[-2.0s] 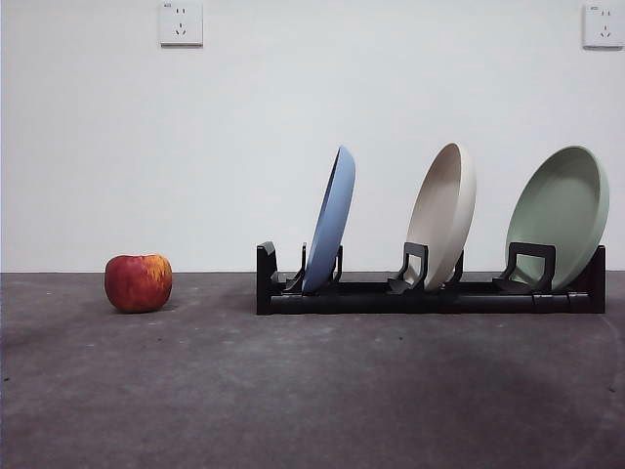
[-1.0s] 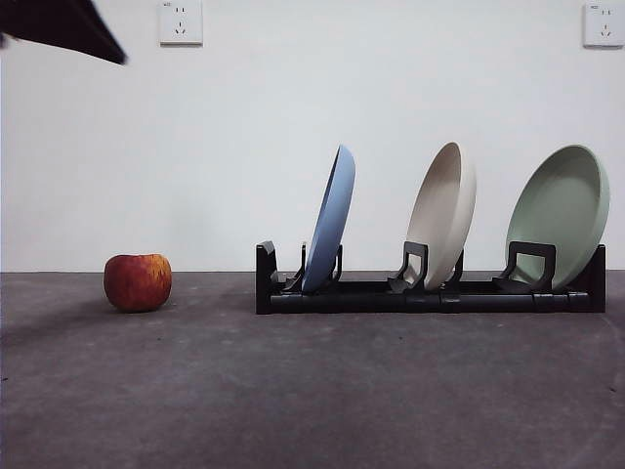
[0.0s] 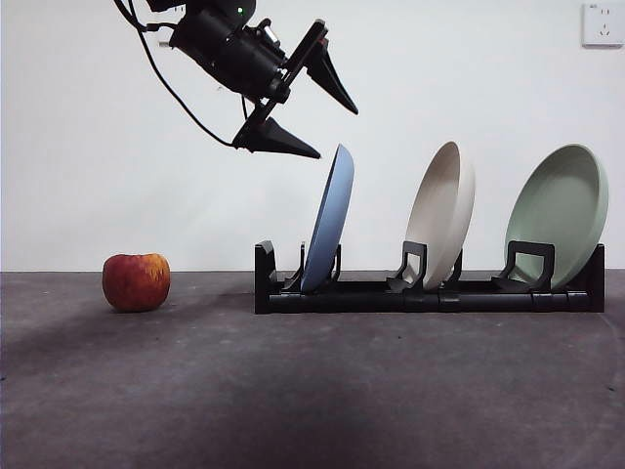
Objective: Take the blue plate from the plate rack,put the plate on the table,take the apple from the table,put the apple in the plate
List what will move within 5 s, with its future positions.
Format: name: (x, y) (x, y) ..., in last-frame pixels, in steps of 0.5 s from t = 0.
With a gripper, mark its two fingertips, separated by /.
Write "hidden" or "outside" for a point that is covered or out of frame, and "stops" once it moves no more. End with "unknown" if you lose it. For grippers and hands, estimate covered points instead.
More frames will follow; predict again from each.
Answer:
blue plate: (328, 220) (328, 220) (328, 211) (328, 152) (295, 56) (236, 32) (209, 172) (248, 360) (252, 370) stops
left gripper: (320, 156)/(357, 113) (331, 175)/(360, 142) (342, 146)/(352, 144) (335, 107)/(345, 107) outside outside (290, 147)/(297, 155) (327, 373)/(339, 390) (329, 256)/(422, 296) outside outside
right gripper: outside outside outside outside outside outside outside outside outside (305, 1)/(370, 39) (181, 11)/(257, 63)

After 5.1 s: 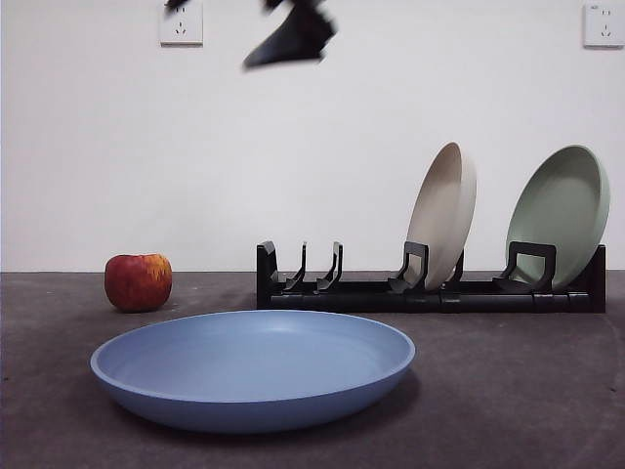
red apple: (138, 283) (138, 283) (138, 283) (137, 283) (137, 283) (135, 283) (133, 283) (128, 281) (129, 226) (128, 105) (111, 6)
right gripper: (166, 13)/(243, 66) (99, 132)/(178, 147) (98, 190)/(177, 197) (90, 229)/(170, 236) (85, 256)/(164, 263) (84, 263)/(162, 271) (88, 272)/(162, 283) (96, 272)/(159, 281) (93, 219)/(163, 225) (94, 143)/(172, 145) outside

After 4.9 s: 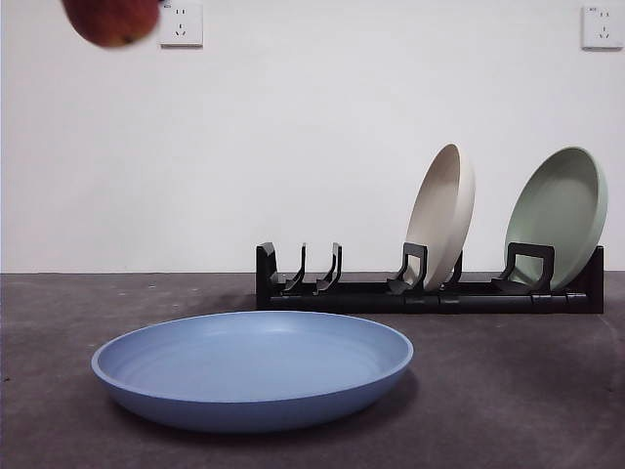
red apple: (111, 6) hidden hidden (265, 175) (264, 316) (259, 321) stops
right gripper: outside outside outside (214, 153)/(320, 172) (215, 301)/(315, 308) (210, 304)/(312, 311) (229, 107)/(353, 154) outside outside outside outside

